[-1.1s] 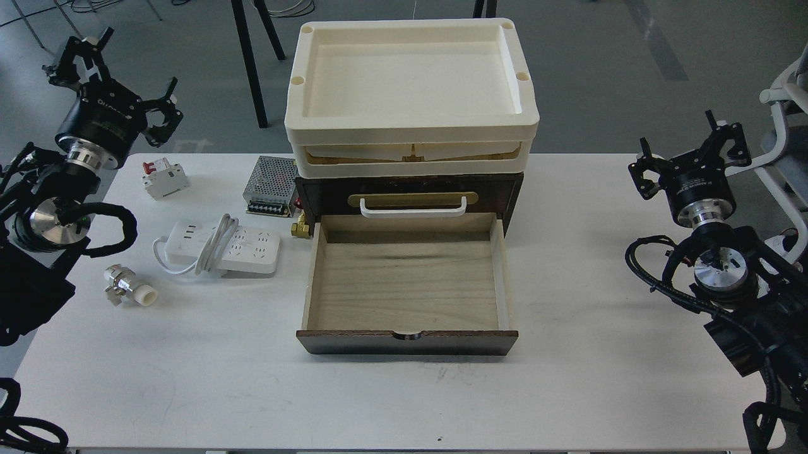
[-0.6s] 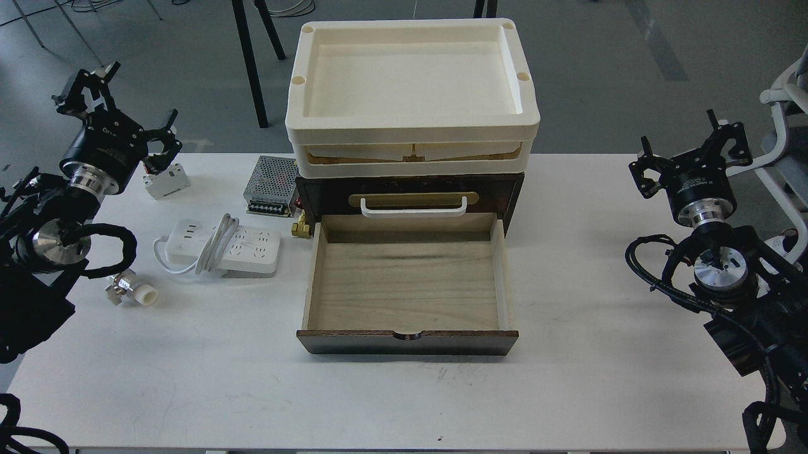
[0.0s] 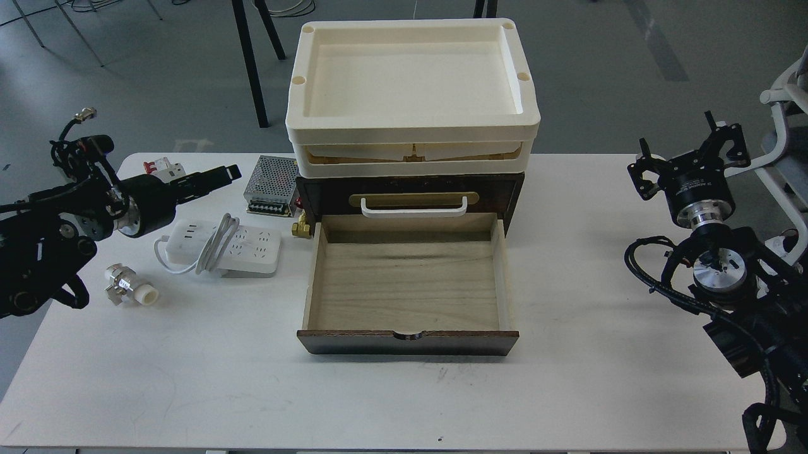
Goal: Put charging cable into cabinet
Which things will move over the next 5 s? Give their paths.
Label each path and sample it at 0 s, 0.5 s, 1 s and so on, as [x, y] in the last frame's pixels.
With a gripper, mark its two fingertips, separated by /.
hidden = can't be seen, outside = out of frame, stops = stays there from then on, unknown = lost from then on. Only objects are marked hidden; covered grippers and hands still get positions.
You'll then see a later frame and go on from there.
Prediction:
white power strip with coiled cable: [222, 248] [222, 248] [218, 242] [187, 180] [161, 44] [379, 71] [458, 242] [422, 279] [394, 270] [392, 284] [390, 283]
robot's left gripper: [234, 177]/[204, 194] [230, 241]/[199, 233] [214, 240]/[209, 238] [183, 194]/[180, 193] [106, 4]/[102, 4] [364, 40]/[361, 37] [440, 277]/[438, 274] [413, 269]/[410, 267] [386, 264]/[375, 258] [424, 262]/[400, 245] outside/[396, 41]

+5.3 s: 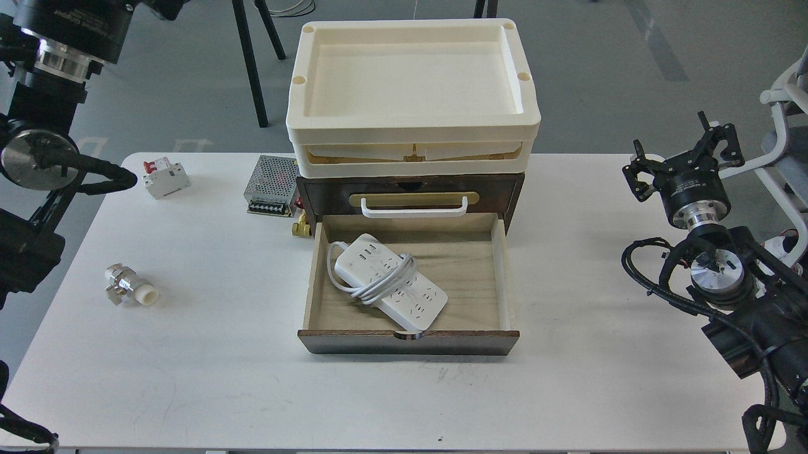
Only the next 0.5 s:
robot's left gripper: outside [72, 44]/[143, 77]

